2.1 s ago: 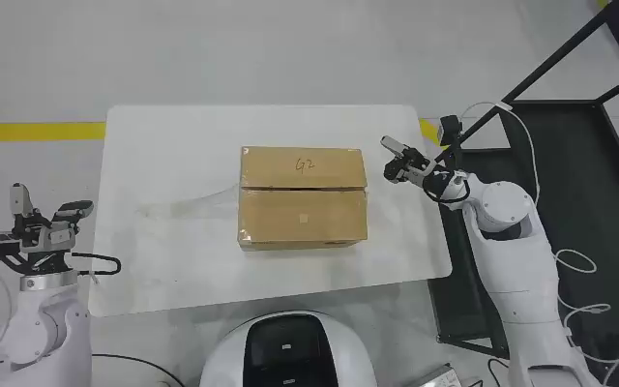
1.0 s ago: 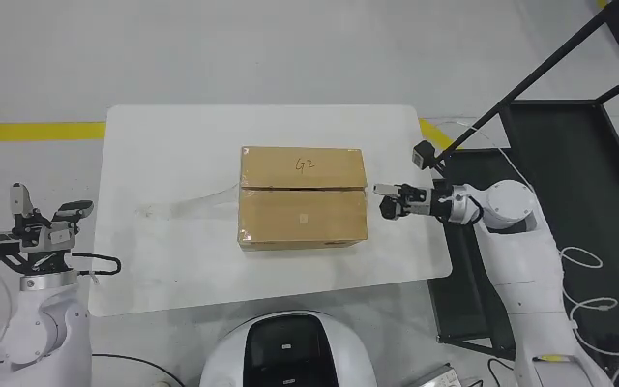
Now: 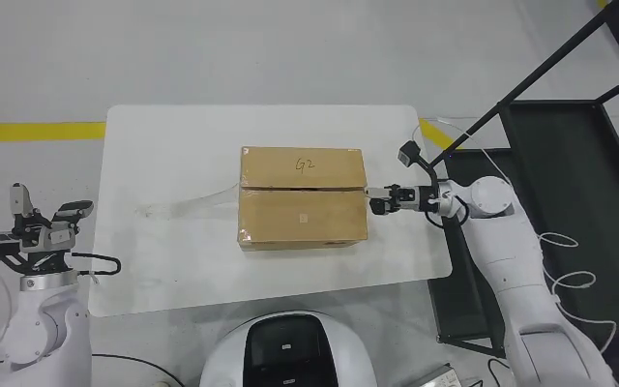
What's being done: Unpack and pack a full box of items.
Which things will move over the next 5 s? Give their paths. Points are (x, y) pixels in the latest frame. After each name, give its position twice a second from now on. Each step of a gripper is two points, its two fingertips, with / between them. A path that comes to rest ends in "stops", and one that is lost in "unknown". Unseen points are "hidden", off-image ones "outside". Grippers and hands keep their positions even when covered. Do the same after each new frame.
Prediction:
robot's right gripper: (368, 192)/(369, 203) (362, 190)/(360, 203) (366, 184)/(358, 201) (376, 210)/(359, 221) (347, 278)/(343, 275) (331, 290)/(337, 278) (320, 279)/(330, 266) (357, 247)/(345, 256) (353, 184)/(346, 213) (363, 150)/(350, 183) (357, 102)/(345, 135)

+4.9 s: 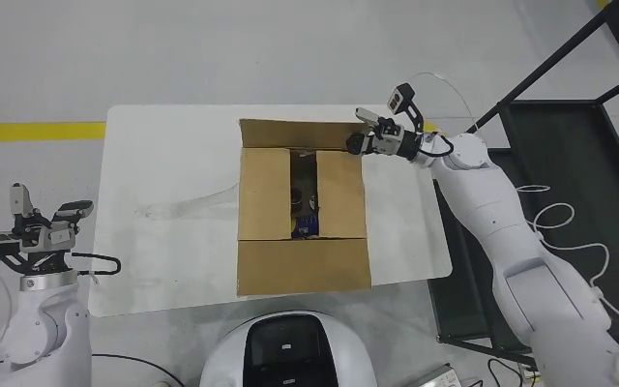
robot's left gripper: (79, 196)/(14, 187) (79, 196)/(14, 187) (79, 196)/(14, 187) (79, 196)/(14, 187) (79, 196)/(14, 187) (79, 196)/(14, 187) (79, 196)/(14, 187) (79, 196)/(14, 187) (90, 192)/(31, 184) (138, 199)/(109, 191) (135, 185)/(106, 179)
robot's right gripper: (359, 109)/(345, 143) (358, 95)/(346, 127) (356, 94)/(346, 126) (345, 81)/(348, 116) (338, 97)/(349, 130) (343, 81)/(347, 115) (328, 127)/(328, 154) (322, 158)/(327, 181) (312, 180)/(323, 199) stops

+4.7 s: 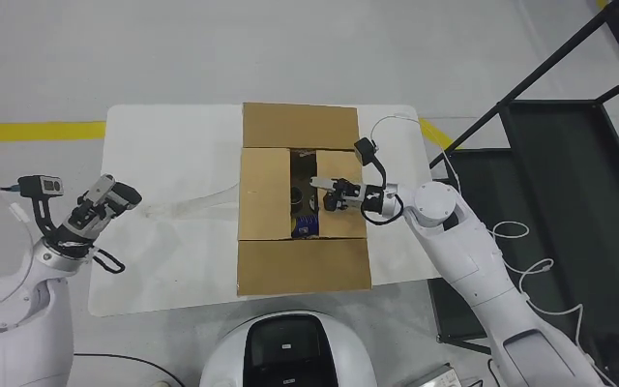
robot's left gripper: (136, 186)/(108, 180) (135, 185)/(106, 179) (153, 186)/(142, 180) (164, 174)/(153, 160) (135, 141)/(100, 126) (124, 141)/(76, 125) (173, 148)/(144, 130) (194, 150)/(178, 134) (197, 140)/(167, 135) (222, 168)/(225, 157) (223, 182)/(242, 180)
robot's right gripper: (312, 180)/(323, 198) (312, 180)/(323, 198) (299, 193)/(311, 211) (272, 208)/(290, 223) (240, 215)/(249, 224) (193, 237)/(215, 240) (206, 239)/(227, 239) (260, 213)/(263, 219) (323, 169)/(314, 189) (365, 152)/(348, 177) (359, 155)/(345, 181)

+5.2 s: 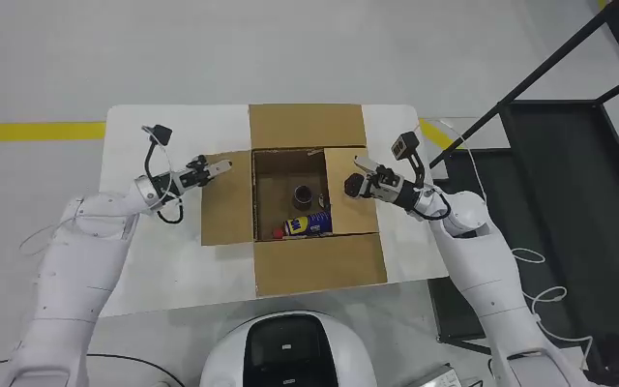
robot's left gripper: (214, 164)/(230, 165) (238, 156)/(253, 167) (266, 160)/(287, 162) (266, 160)/(287, 162) (294, 152)/(319, 149) (327, 161)/(358, 150) (321, 164)/(349, 149) (337, 154)/(358, 134) (371, 154)/(396, 136) (366, 152)/(386, 138) (347, 154)/(362, 152)
robot's right gripper: (358, 157)/(344, 182) (391, 155)/(368, 184) (391, 160)/(368, 190) (391, 160)/(368, 190) (391, 160)/(368, 190) (387, 165)/(367, 194) (380, 195)/(367, 220) (370, 215)/(357, 238) (367, 221)/(356, 242) (415, 174)/(386, 201) (408, 141)/(390, 168)

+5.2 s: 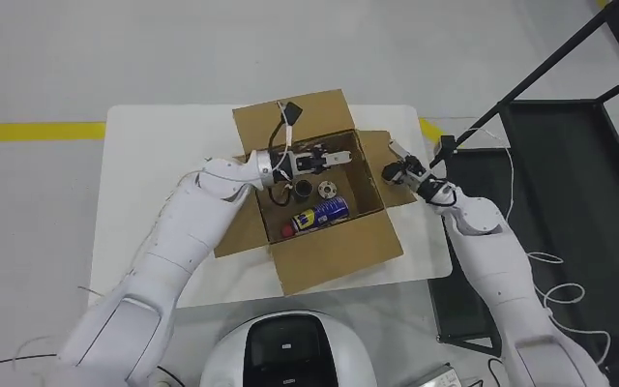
cardboard box: (315, 190) (309, 193) (303, 195) stops
dark metal cylinder: (303, 192) (297, 194) (292, 197) stops
blue spray can: (316, 217) (308, 220) (301, 224) stops
silver metal flange: (327, 191) (323, 195) (318, 199) (314, 200) (314, 200) (314, 200) (314, 200) hidden hidden hidden hidden
robot's left gripper: (335, 155)/(349, 157) (292, 149)/(307, 151) (235, 126)/(241, 123) (197, 126)/(195, 118) (156, 139)/(135, 132) (133, 142)/(106, 128) stops
robot's right gripper: (393, 142)/(384, 167) (375, 155)/(374, 177) (357, 173)/(360, 192) (353, 166)/(353, 180) (301, 197)/(324, 190) (290, 200)/(321, 184) (290, 200)/(321, 184) (272, 210)/(309, 186) (262, 205)/(302, 182) (264, 204)/(304, 183) (268, 200)/(298, 185)

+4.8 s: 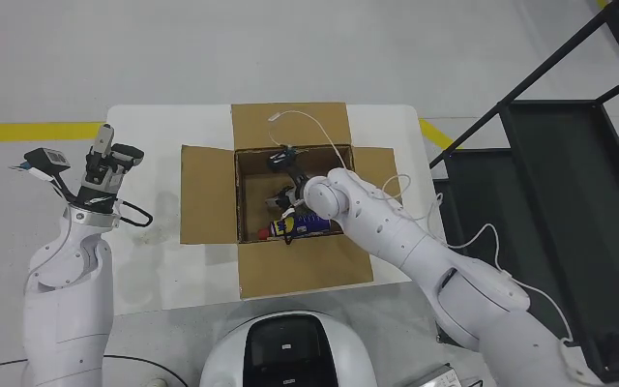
dark metal cylinder: (288, 197) (288, 197) (289, 193) (319, 184) (366, 170) (385, 169) (408, 165) (420, 165) (417, 170) (415, 175) (414, 177)
robot's right gripper: (264, 204)/(303, 184) (272, 194)/(287, 186) (277, 188)/(292, 179) (307, 182)/(323, 169) (360, 160)/(378, 151) (372, 162)/(390, 154) (387, 156)/(405, 150) (413, 159)/(430, 157) (410, 160)/(427, 160) (408, 162)/(424, 164) (403, 163)/(430, 168)

